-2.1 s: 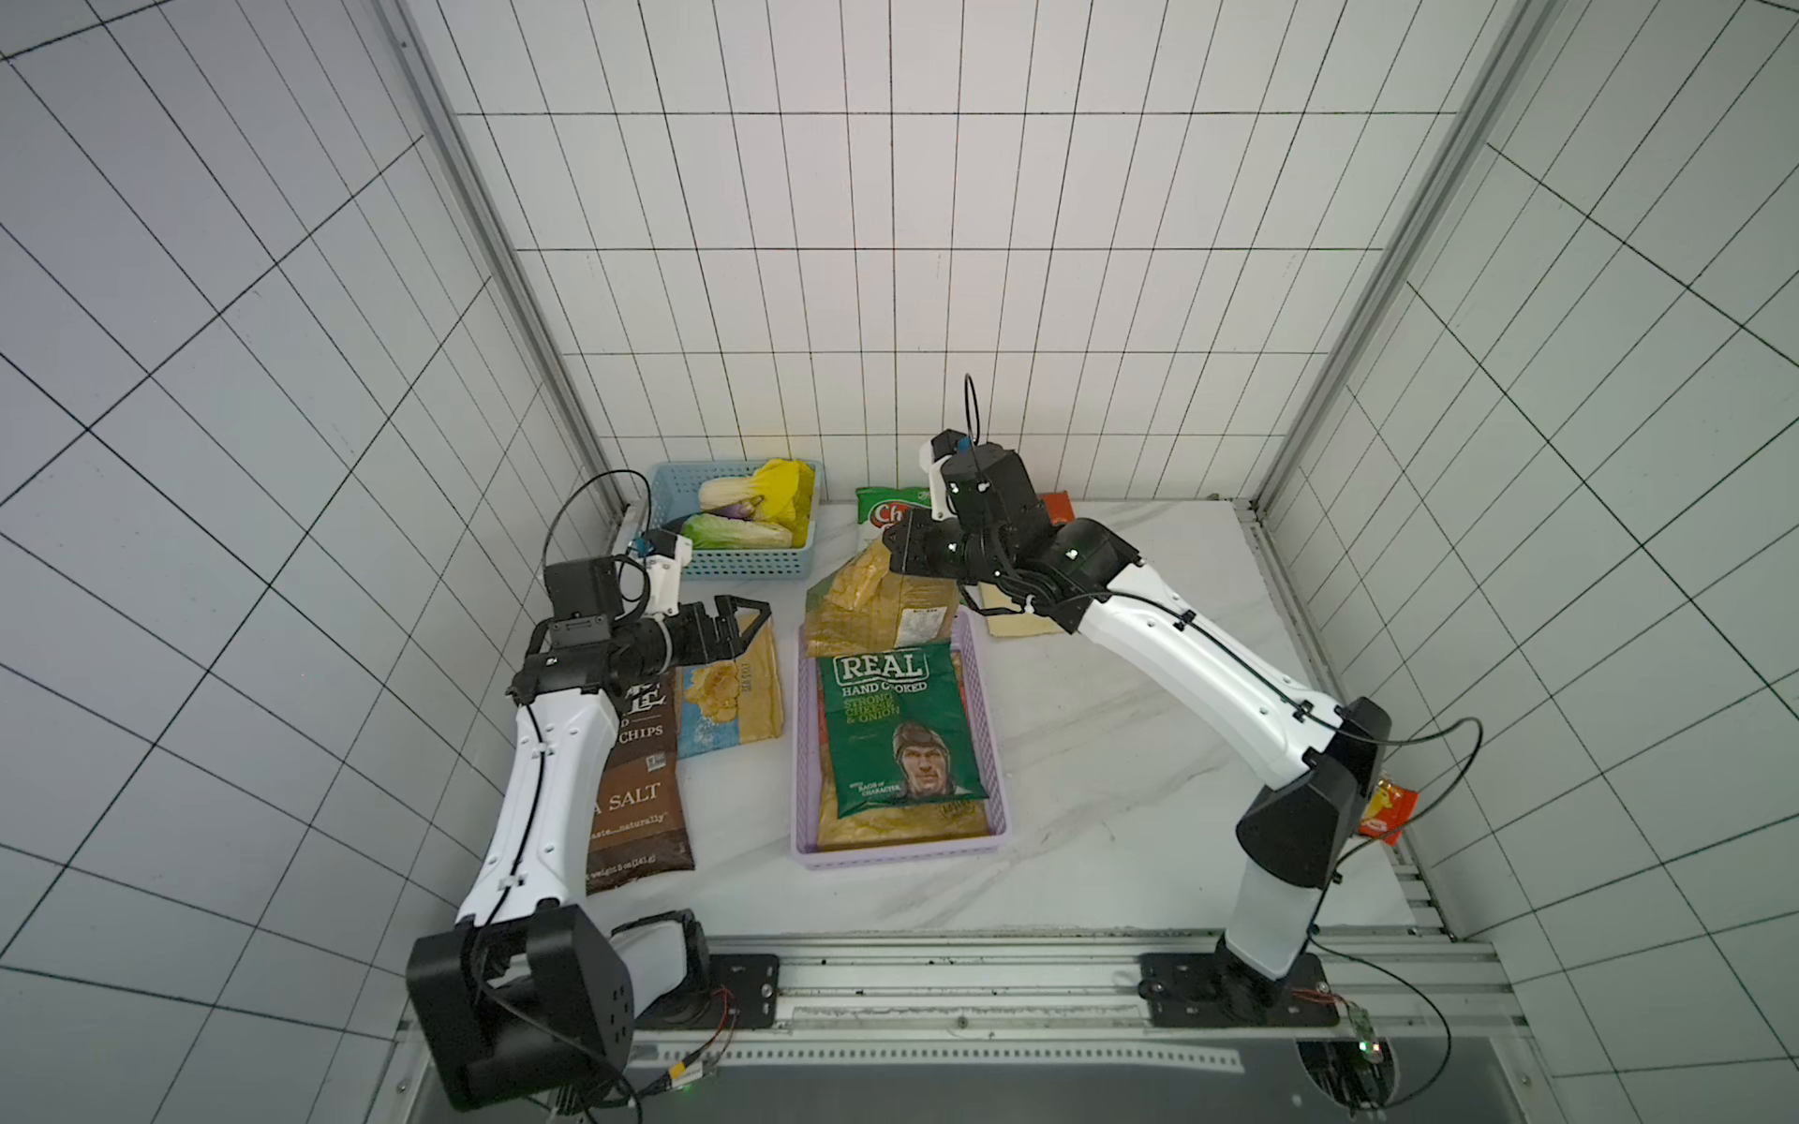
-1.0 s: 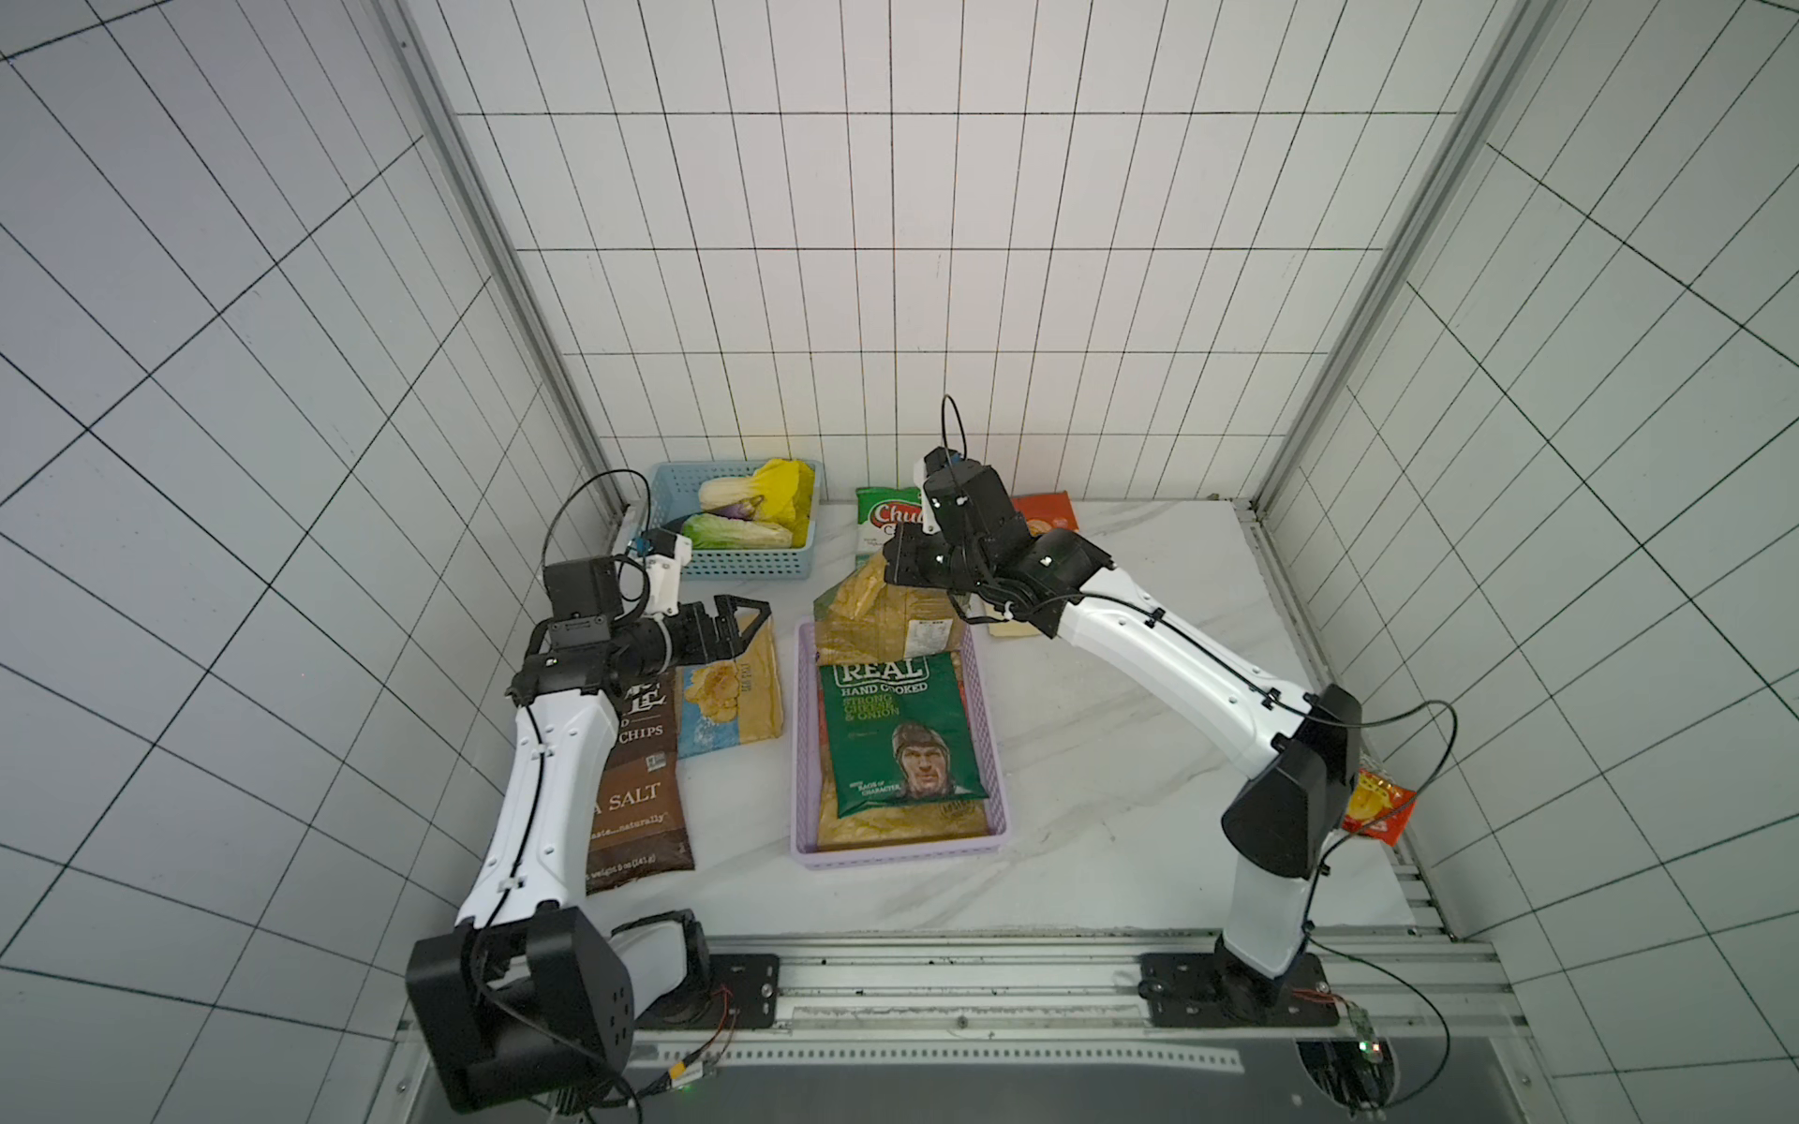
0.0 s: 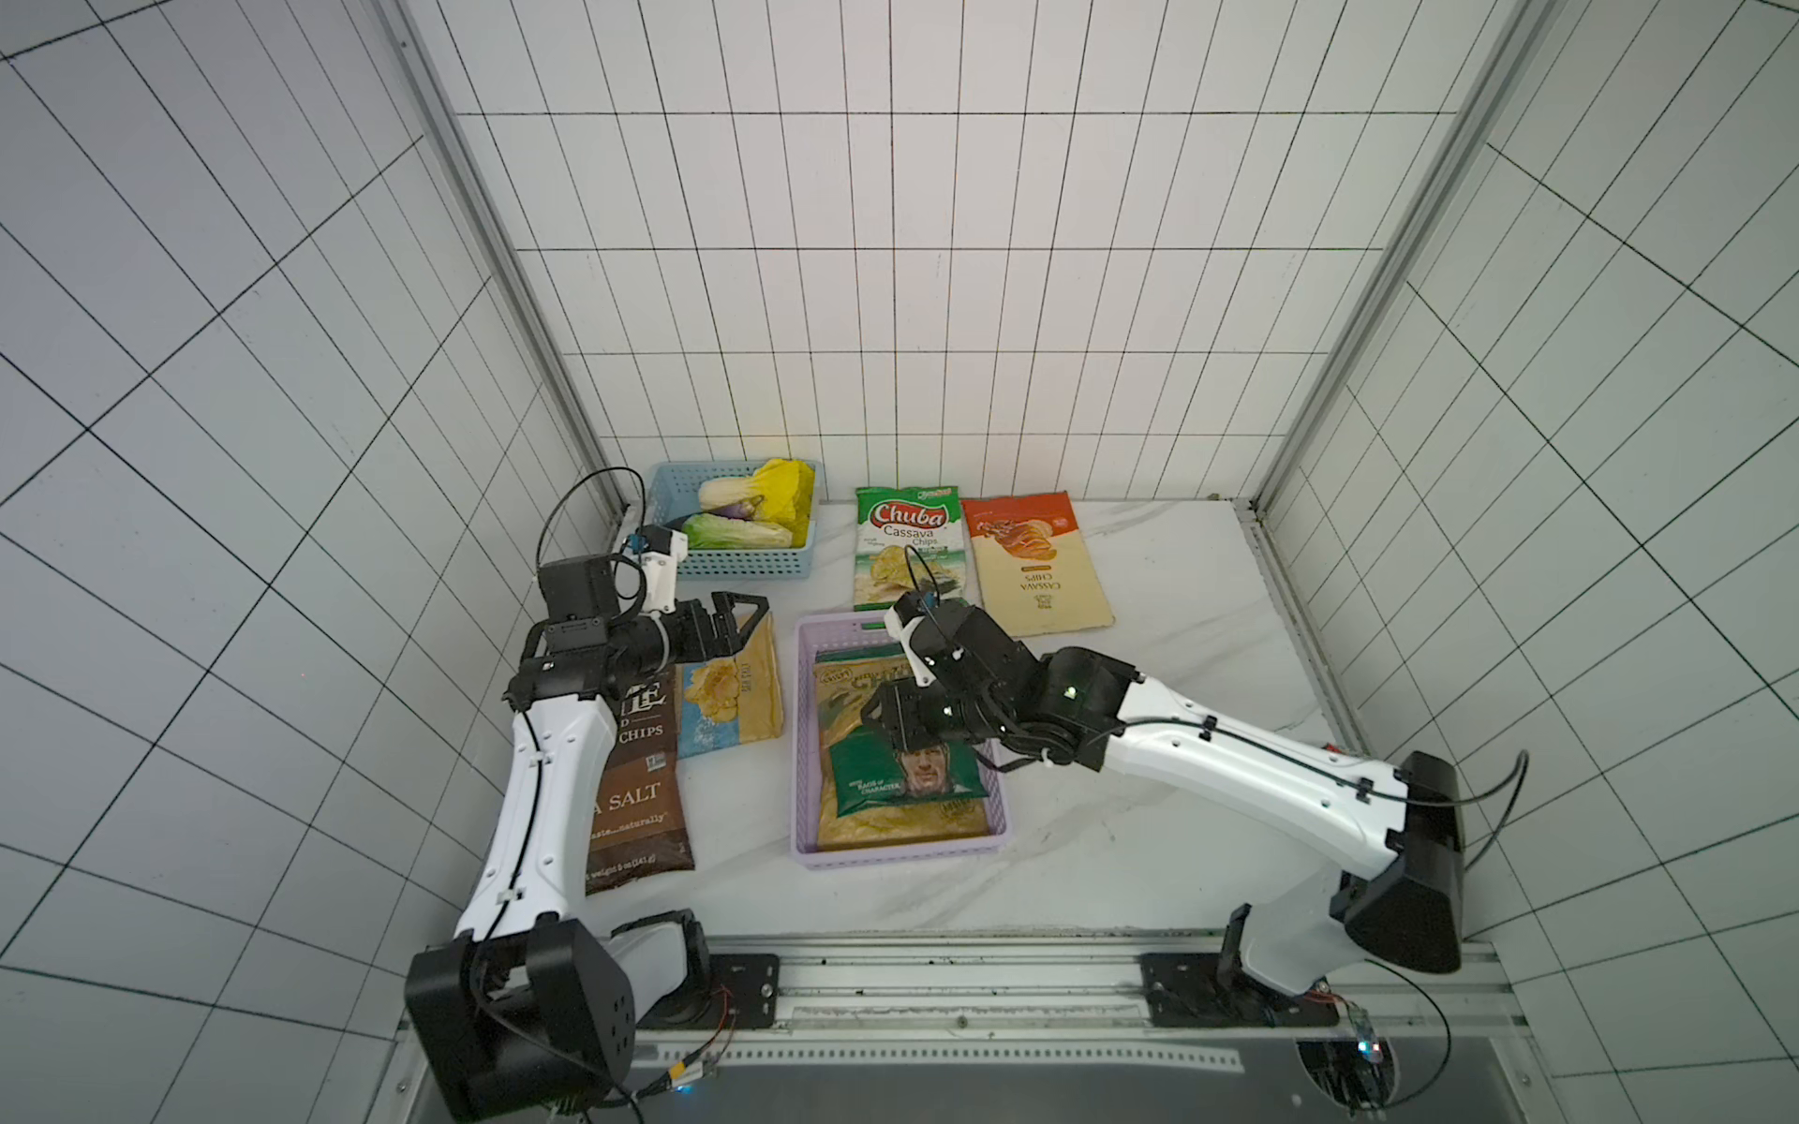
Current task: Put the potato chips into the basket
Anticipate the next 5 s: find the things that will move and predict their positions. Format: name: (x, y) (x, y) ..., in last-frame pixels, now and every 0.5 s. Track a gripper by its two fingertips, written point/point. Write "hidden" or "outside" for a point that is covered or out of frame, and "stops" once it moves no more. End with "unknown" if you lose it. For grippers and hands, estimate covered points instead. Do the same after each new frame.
yellow kettle chips bag: (885, 708) (896, 734) (902, 750) stops
robot's right gripper: (865, 714)/(895, 707) (919, 720)/(959, 704) (889, 797)/(922, 780) (874, 852)/(901, 831) (875, 830)/(904, 810) (965, 665)/(998, 663) (1071, 623)/(1094, 646) (1080, 615)/(1092, 637) (1082, 602)/(1091, 624) (1084, 595)/(1090, 621) (1074, 592)/(1077, 608)

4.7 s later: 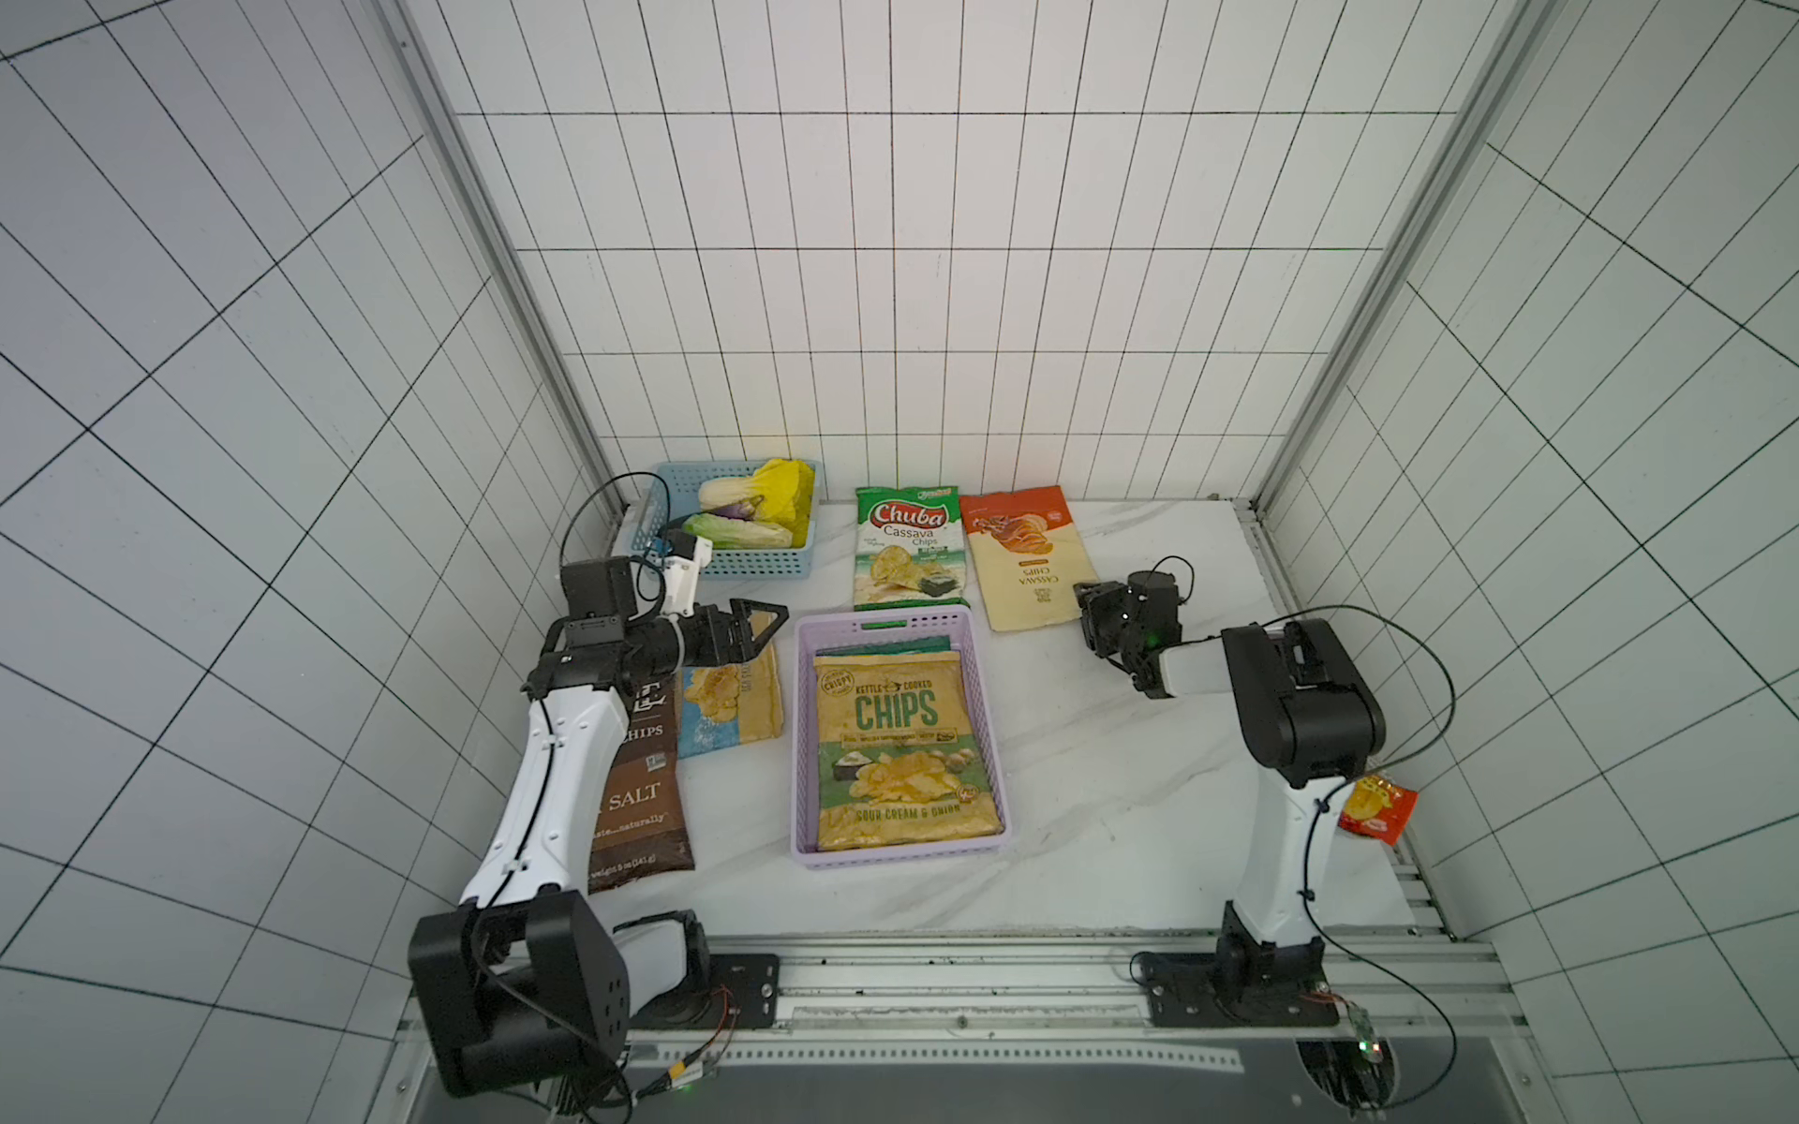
orange and cream cassava chips bag: (1029, 556) (1029, 556) (1041, 548) (1060, 535) (1020, 531) (975, 543) (929, 563) (886, 588) (866, 590) stops
robot's left gripper: (731, 617)/(781, 614) (731, 617)/(781, 614) (731, 617)/(782, 614) (731, 617)/(782, 614) (731, 616)/(782, 614) (733, 615)/(783, 613) (732, 615)/(782, 613) (723, 592)/(778, 607) (758, 622)/(802, 673) (789, 623)/(807, 642) (788, 608)/(790, 610)
robot's right gripper: (1079, 588)/(1084, 612) (1074, 603)/(1075, 607) (1087, 550)/(1087, 552) (1082, 457)/(1083, 458) (1034, 478)/(1035, 478) (985, 490)/(987, 491) (933, 494)/(934, 494) (871, 527)/(872, 528) stops

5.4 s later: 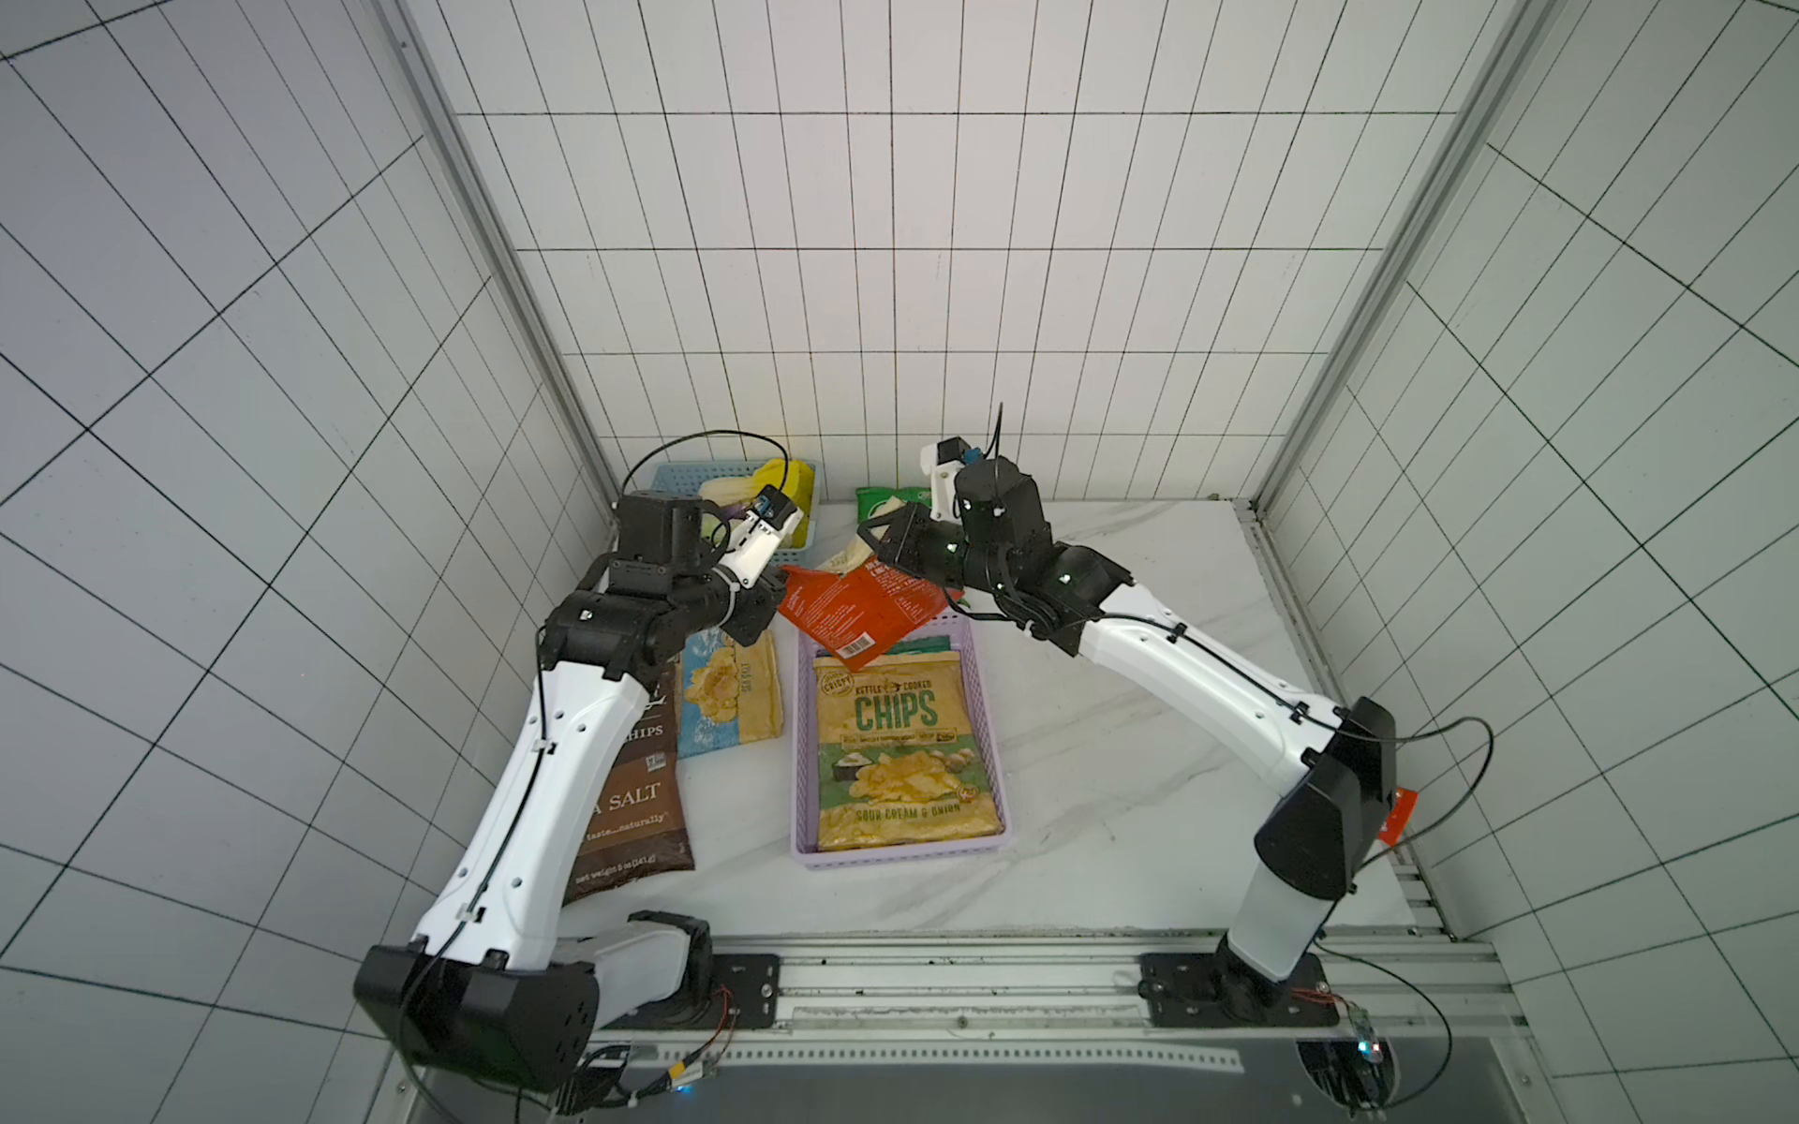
orange and cream cassava chips bag: (869, 599) (880, 629) (871, 618) (869, 613) (882, 673) (895, 734) (902, 770) stops
robot's left gripper: (777, 575)/(779, 576) (777, 566)/(779, 568) (782, 550)/(785, 551) (807, 549)/(809, 551) (832, 614)/(833, 617) (831, 795)/(832, 805) (809, 744)/(822, 823) (767, 665)/(819, 691) stops
robot's right gripper: (859, 529)/(860, 529) (862, 542)/(863, 543) (868, 531)/(872, 534) (883, 535)/(905, 549) (984, 507)/(1008, 516) (987, 567)/(1013, 575) (958, 648)/(985, 648) (941, 677)/(970, 676) (922, 665)/(950, 662) stops

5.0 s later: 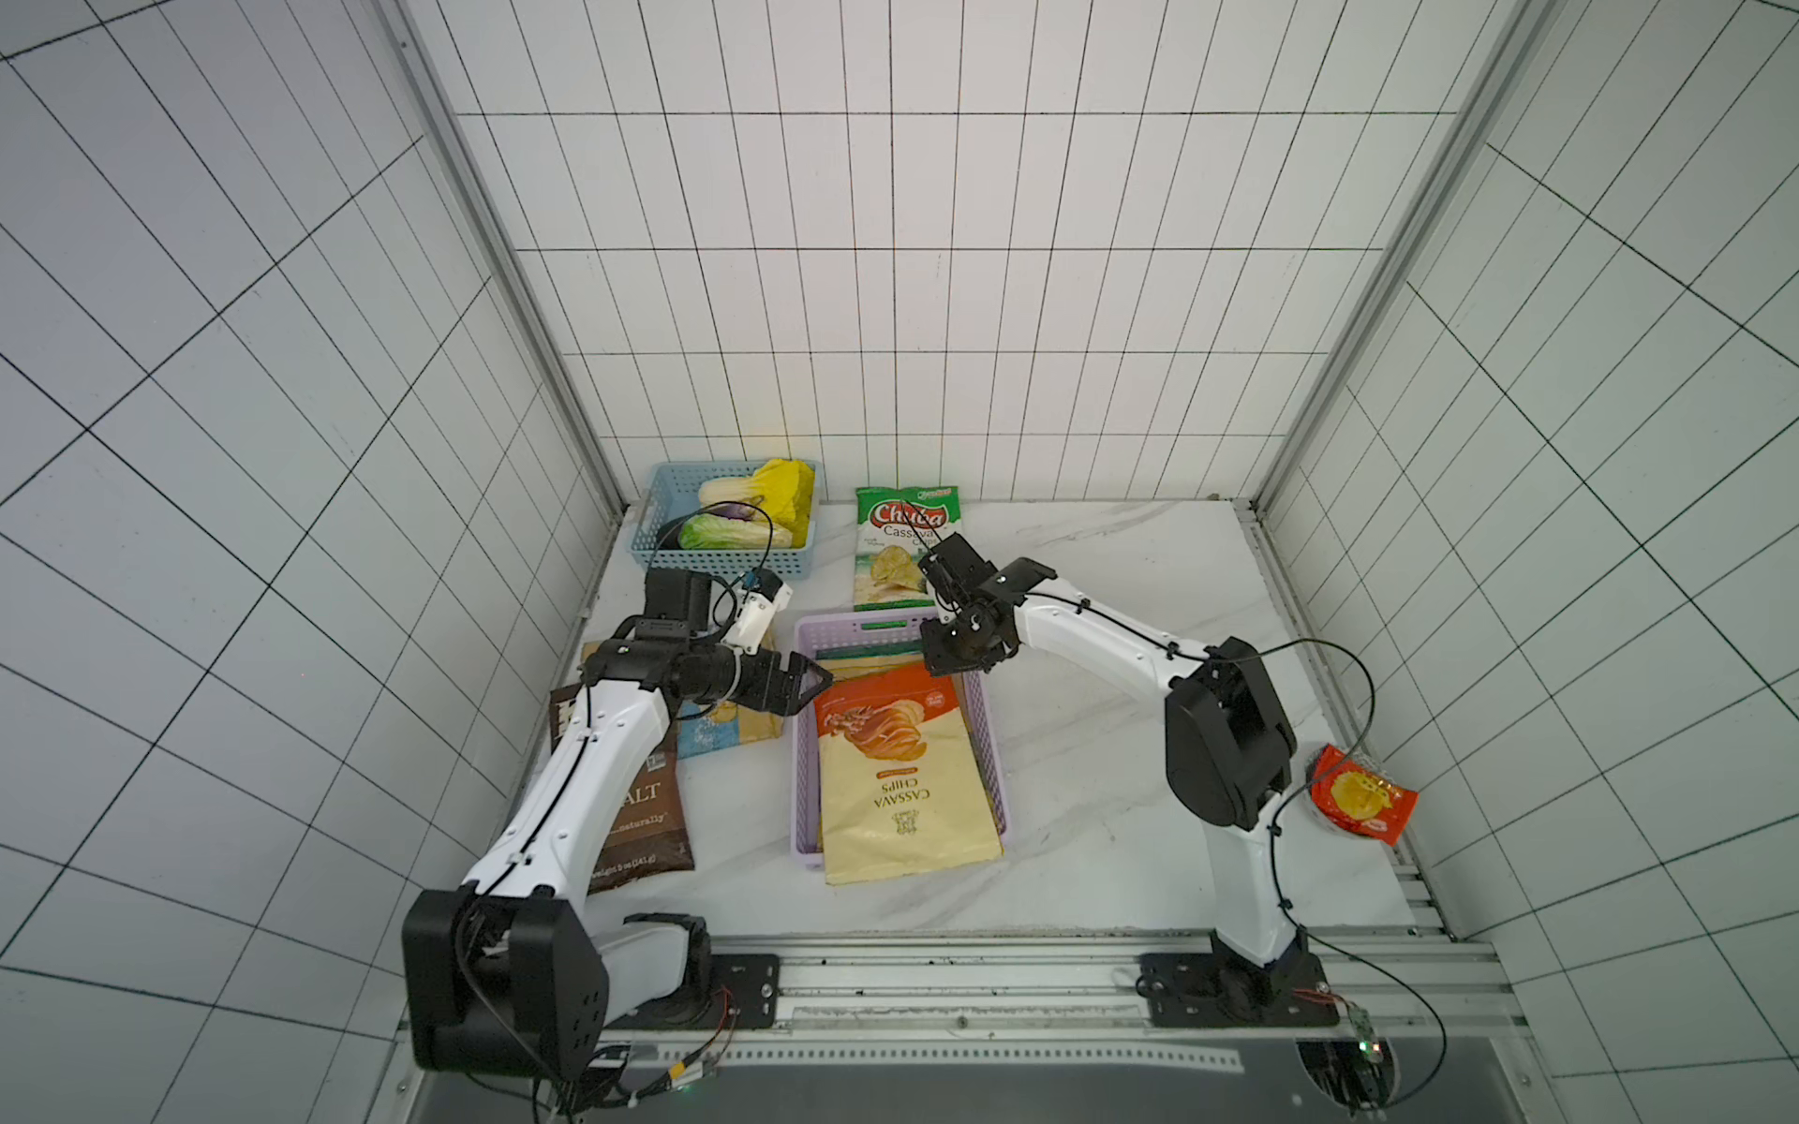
orange and cream cassava chips bag: (902, 770) (902, 770) (908, 767) (911, 760) (913, 727) (899, 732) stops
robot's right gripper: (926, 666)/(953, 662) (925, 670)/(951, 668) (937, 669)/(940, 669) (948, 660)/(949, 660) (941, 620)/(942, 620) (929, 625)/(930, 626) (933, 623)/(965, 627) (930, 736)/(944, 731) (906, 831)/(907, 830) stops

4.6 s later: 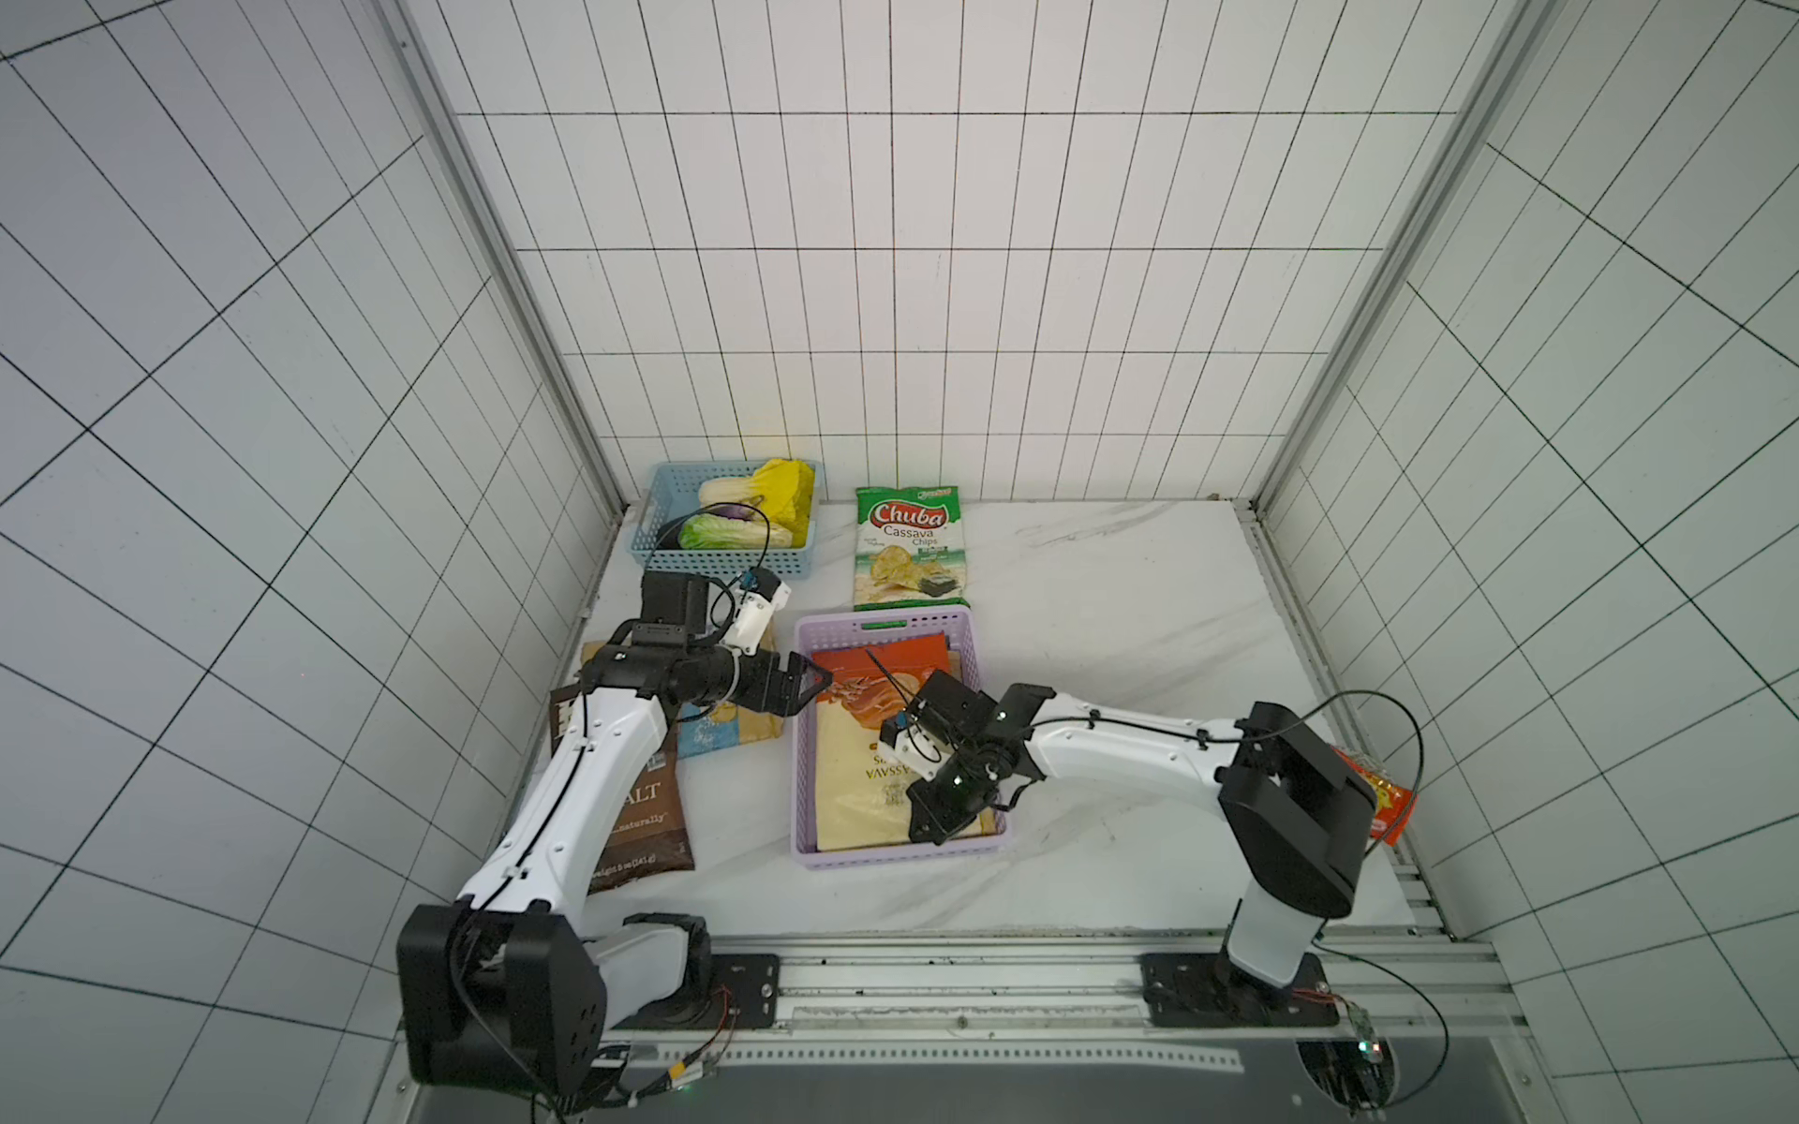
robot's left gripper: (772, 661)/(825, 678) (772, 661)/(824, 678) (770, 660)/(823, 677) (721, 636)/(786, 643) (718, 633)/(783, 640) (709, 625)/(777, 631) (714, 641)/(779, 647) (745, 649)/(802, 660) stops
robot's right gripper: (913, 842)/(914, 841) (913, 837)/(913, 836) (872, 827)/(873, 827) (837, 835)/(837, 835) (838, 842)/(839, 841) (836, 769)/(845, 762) (985, 608)/(1004, 613) (988, 550)/(1012, 564) (958, 545)/(978, 560) (946, 547)/(959, 558) (957, 555)/(958, 556)

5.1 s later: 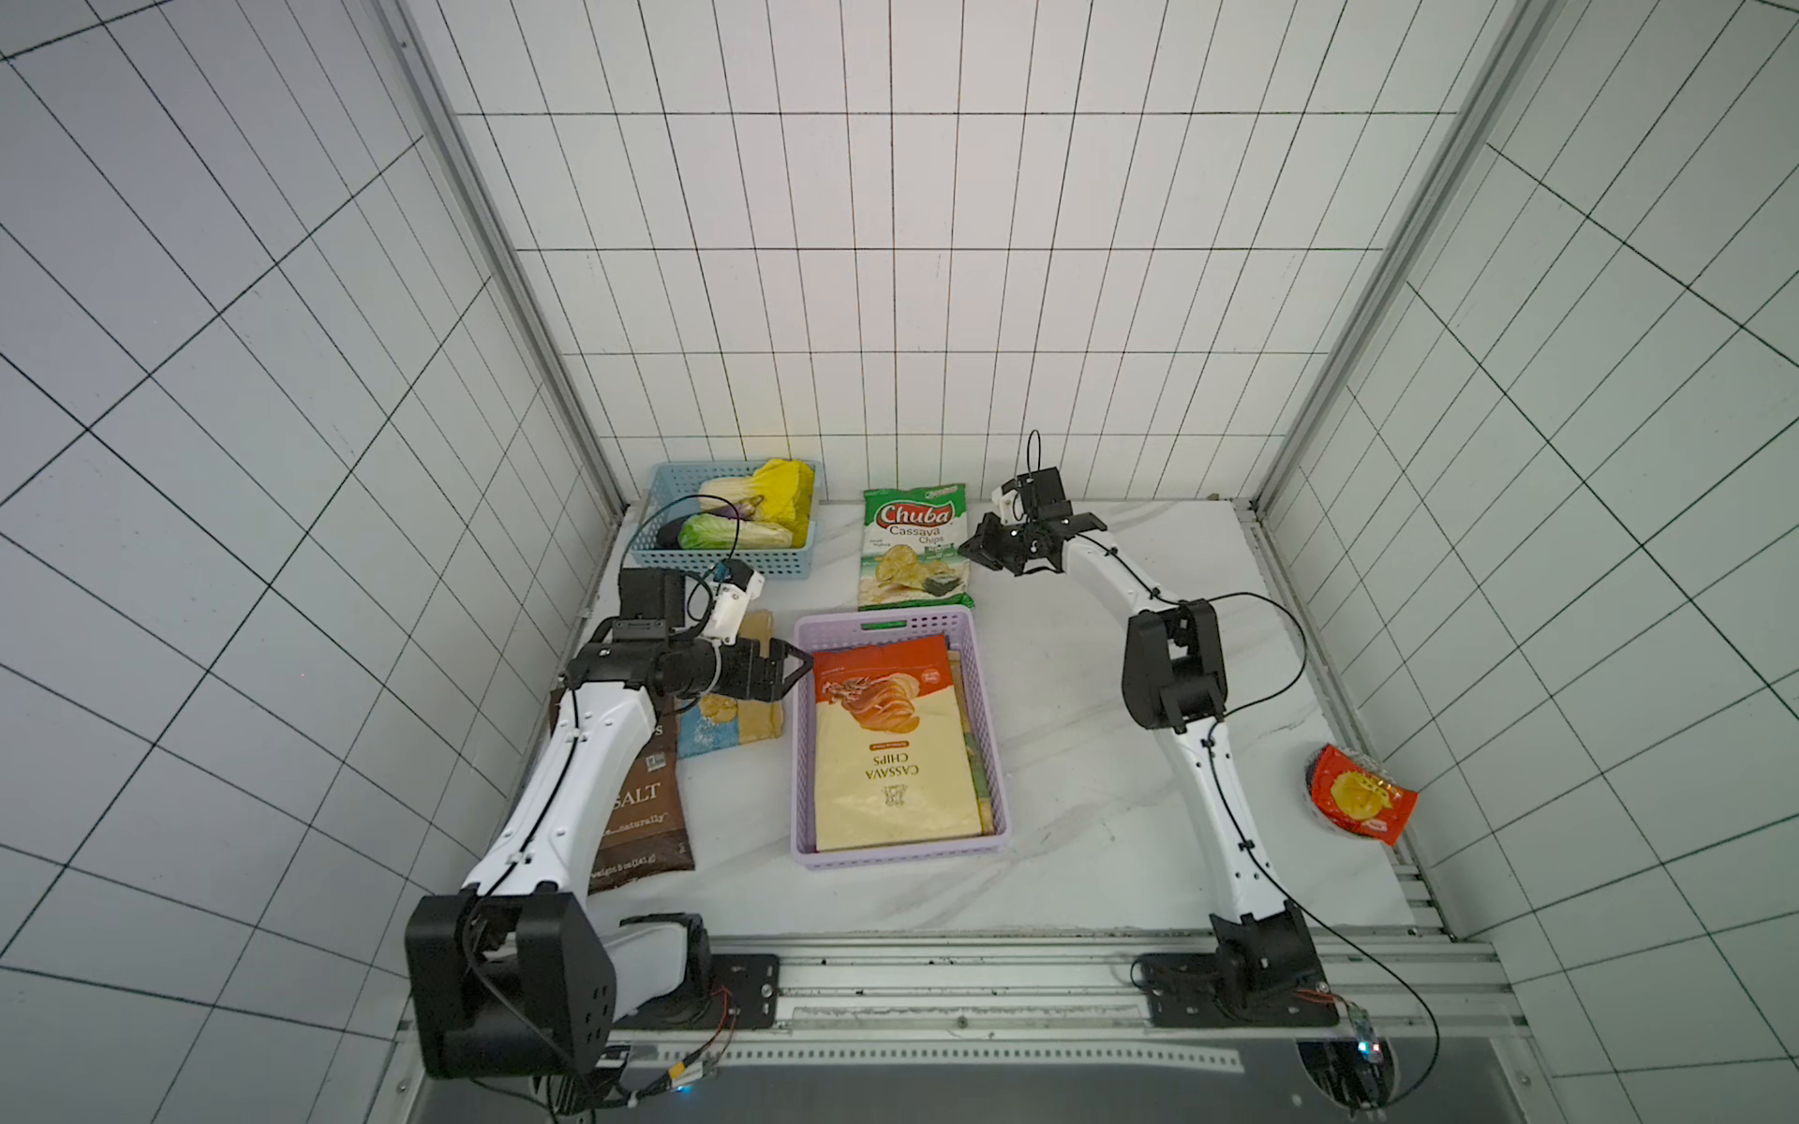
green Chuba cassava chips bag: (916, 548) (964, 534) (977, 537) (948, 559) (901, 622) (854, 686) (856, 723) (892, 744) (916, 757) stops
robot's left gripper: (751, 653)/(806, 663) (749, 651)/(805, 661) (740, 651)/(799, 660) (714, 656)/(777, 658) (707, 657)/(771, 656) (706, 656)/(770, 655) (707, 656)/(770, 655) (710, 656)/(773, 654) (711, 656)/(773, 654) (717, 653)/(779, 652) (768, 647)/(823, 660)
robot's right gripper: (961, 548)/(962, 548) (984, 476)/(985, 476) (1000, 482)/(1001, 482) (958, 473)/(958, 473) (856, 560)/(856, 560) (818, 607)/(819, 607) (860, 660)/(861, 660) (911, 708)/(911, 708) (926, 714)/(954, 714) (935, 691)/(977, 697) (947, 687)/(991, 693)

